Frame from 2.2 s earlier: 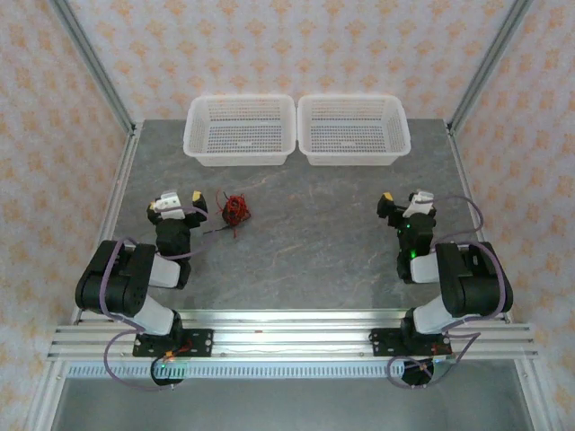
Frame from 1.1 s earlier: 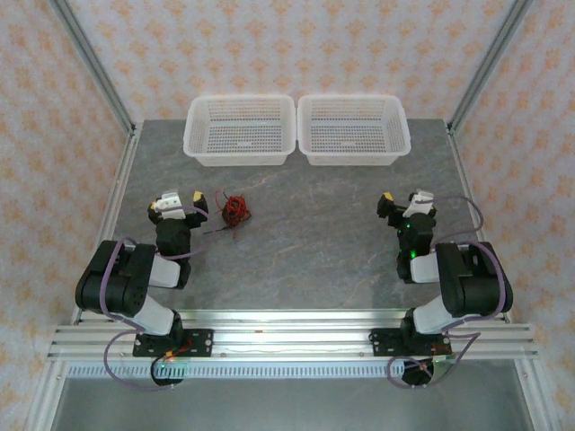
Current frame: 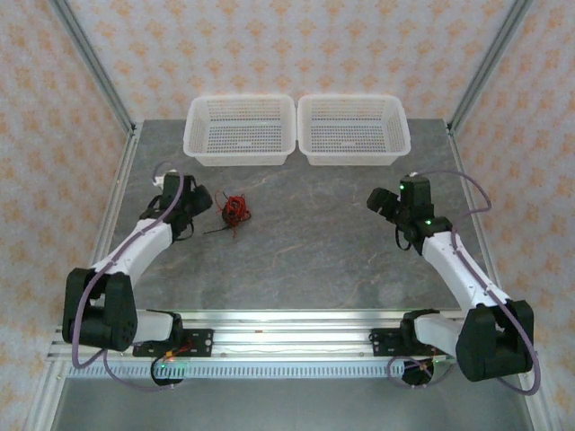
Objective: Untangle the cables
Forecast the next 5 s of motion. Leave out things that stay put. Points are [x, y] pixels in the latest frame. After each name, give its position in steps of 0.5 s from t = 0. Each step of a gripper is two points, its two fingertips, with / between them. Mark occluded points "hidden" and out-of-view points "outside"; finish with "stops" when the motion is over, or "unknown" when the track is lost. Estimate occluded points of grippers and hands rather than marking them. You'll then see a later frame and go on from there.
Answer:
red cable: [234, 211] [234, 211] [234, 211] [241, 212] [260, 218] [274, 228] [277, 234] [277, 238] [292, 242] [297, 240] [298, 237]
black cable: [233, 214] [233, 214] [233, 214] [240, 214] [258, 221] [273, 230] [275, 236] [276, 240] [290, 245] [296, 243] [297, 240]
robot's left gripper: [179, 207]/[201, 195] [204, 211]/[226, 202] [215, 218]/[233, 212] [229, 208]/[230, 208] [258, 215]/[259, 214] [267, 228]/[269, 228] [269, 233]/[270, 233] [266, 234]/[270, 233] [258, 221]/[275, 219] [282, 232]/[298, 237] [285, 235]/[296, 239]
robot's right gripper: [376, 197]/[400, 209] [361, 205]/[382, 215] [359, 207]/[380, 216] [354, 208]/[373, 217] [300, 220]/[321, 227] [284, 225]/[306, 234] [278, 228]/[295, 233] [283, 233]/[283, 233] [300, 233]/[301, 233] [302, 228]/[303, 227] [302, 229]/[303, 229]

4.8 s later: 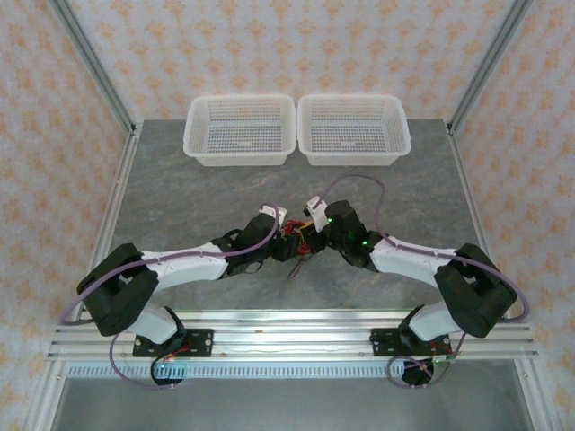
red cable: [297, 239] [300, 235] [306, 228] [304, 224] [304, 223] [295, 225] [290, 225] [289, 222] [302, 213] [300, 218] [296, 216]
black cable: [296, 242] [299, 239] [306, 231] [304, 225] [304, 225] [297, 228] [292, 229] [290, 226] [302, 217] [300, 219] [296, 216]
robot's left gripper: [280, 235]/[296, 240] [293, 233]/[294, 233] [299, 226]/[301, 226] [295, 220]/[296, 220] [295, 222]/[296, 221] [292, 224]/[293, 224] [287, 224]/[288, 224] [280, 222]/[281, 222] [274, 216]/[289, 216] [276, 208]/[295, 214] [288, 216]/[289, 216]
robot's right gripper: [303, 228]/[304, 228] [305, 226]/[305, 225] [316, 219]/[317, 219] [315, 207]/[336, 204] [316, 218]/[333, 225] [307, 221]/[321, 228] [295, 227]/[308, 232] [295, 221]/[296, 222] [317, 209]/[318, 209] [309, 211]/[310, 210] [307, 213]/[308, 213]

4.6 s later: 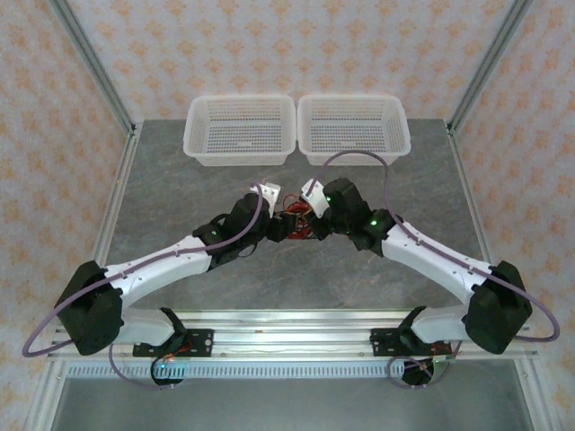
red cable: [299, 219] [295, 216] [291, 212] [286, 210] [281, 211] [282, 212] [292, 214] [290, 214] [289, 214] [281, 207] [272, 201]
black cable: [299, 219] [296, 215] [292, 211] [288, 210] [283, 211] [284, 211] [294, 212] [292, 210] [291, 208] [283, 202] [275, 195]
robot's left gripper: [274, 209]/[292, 215] [290, 215]/[290, 215] [275, 214]/[276, 214] [274, 212]/[274, 212] [271, 215]/[271, 215] [268, 216]/[268, 216] [247, 206]/[263, 202] [259, 200]/[278, 205] [278, 213]/[297, 222] [282, 212]/[282, 212] [263, 208]/[263, 208]
robot's right gripper: [308, 213]/[309, 212] [308, 212]/[310, 210] [308, 219]/[325, 224] [295, 219]/[307, 225] [287, 215]/[293, 219] [292, 221]/[292, 222] [298, 221]/[299, 221] [300, 210]/[301, 209] [299, 215]/[299, 214] [314, 211]/[315, 210] [321, 214]/[330, 217]

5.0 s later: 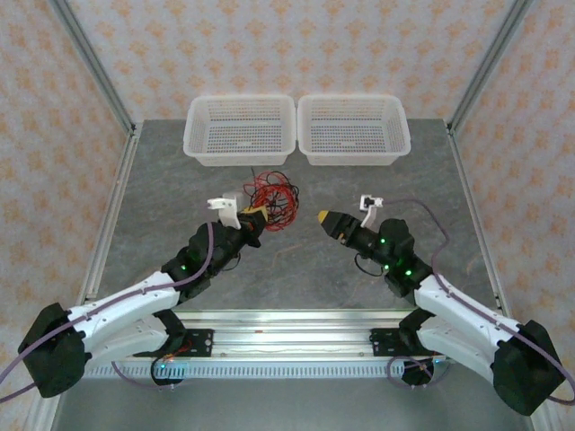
red cable: [272, 201] [283, 215] [294, 230] [295, 230] [295, 231] [298, 231] [301, 232] [305, 233] [309, 234] [313, 234] [314, 234]
black cable: [275, 195] [284, 213] [293, 232] [294, 232] [295, 232] [299, 233] [303, 234] [307, 234] [312, 235] stops
robot's left gripper: [263, 207]/[263, 207] [275, 219]/[276, 219] [283, 231]/[284, 232] [254, 229]/[284, 226] [260, 232]/[289, 231] [241, 239]/[270, 233] [216, 246]/[245, 234] [236, 228]/[266, 222] [268, 234]/[298, 236] [279, 233]/[309, 236] [296, 230]/[328, 237]
robot's right gripper: [321, 213]/[330, 217] [303, 204]/[324, 202] [303, 222]/[324, 220] [296, 227]/[317, 227] [303, 225]/[320, 225] [315, 227]/[326, 229] [332, 237]/[342, 243] [323, 224]/[344, 232] [322, 226]/[342, 220] [324, 229]/[343, 222] [361, 192]/[386, 196]

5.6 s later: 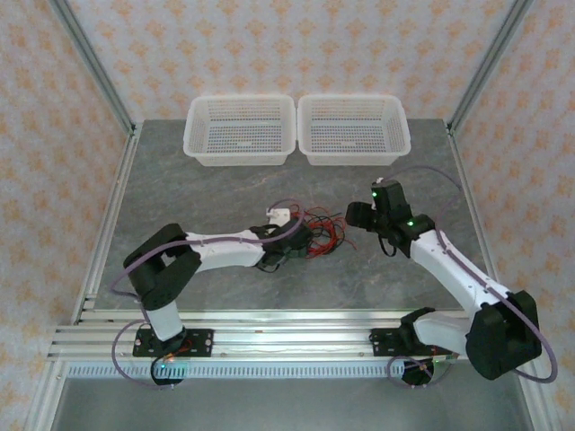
red cable: [316, 233] [312, 234] [309, 234] [310, 232] [313, 230] [319, 231] [320, 234] [313, 235] [311, 236] [302, 236] [289, 237]
black cable: [318, 234] [314, 235] [312, 235] [314, 235] [318, 235] [323, 238] [323, 241] [318, 241] [317, 241] [308, 240] [295, 239]
robot's left gripper: [268, 241]/[299, 240] [257, 243]/[287, 239] [257, 243]/[287, 239] [277, 237]/[307, 238] [275, 241]/[306, 241] [253, 230]/[282, 224] [242, 232]/[271, 227] [272, 223]/[297, 225] [282, 224]/[299, 228] [284, 224]/[285, 224] [244, 228]/[244, 228]
robot's right gripper: [353, 212]/[375, 216] [322, 229]/[344, 228] [329, 235]/[343, 234] [333, 233]/[334, 233] [335, 233]/[335, 233] [349, 243]/[350, 243] [344, 244]/[345, 245] [337, 243]/[337, 243] [334, 244]/[335, 244] [337, 244]/[338, 244] [327, 246]/[331, 250]

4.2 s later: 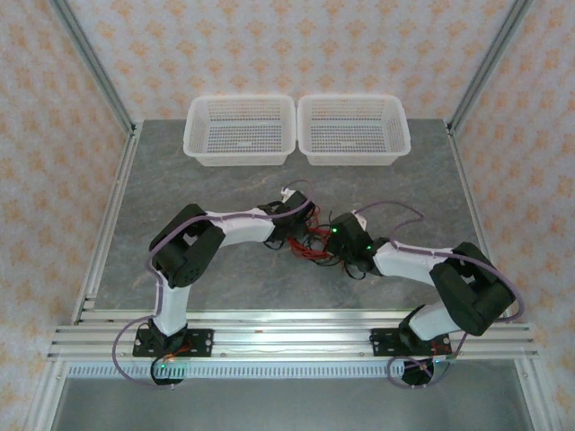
red cable: [310, 236] [297, 236] [284, 237] [273, 238] [272, 242] [271, 242] [276, 242] [289, 242] [296, 242] stops
black cable: [316, 241] [303, 239] [290, 238] [279, 237] [279, 239] [278, 238] [281, 237] [291, 237] [296, 237] stops
robot's left gripper: [289, 223]/[291, 223] [270, 227]/[270, 227] [234, 226]/[235, 226] [233, 222]/[234, 222] [233, 226]/[233, 226] [235, 232]/[235, 232] [236, 234]/[236, 234] [235, 233]/[236, 233] [239, 219]/[249, 217] [226, 185]/[252, 179] [217, 196]/[248, 189]
robot's right gripper: [333, 243]/[334, 243] [331, 242]/[332, 242] [327, 243]/[336, 250] [307, 219]/[327, 222] [281, 228]/[309, 224] [281, 231]/[307, 227] [321, 225]/[341, 229] [349, 236]/[369, 243] [361, 224]/[386, 234] [352, 197]/[378, 206] [283, 226]/[303, 220]

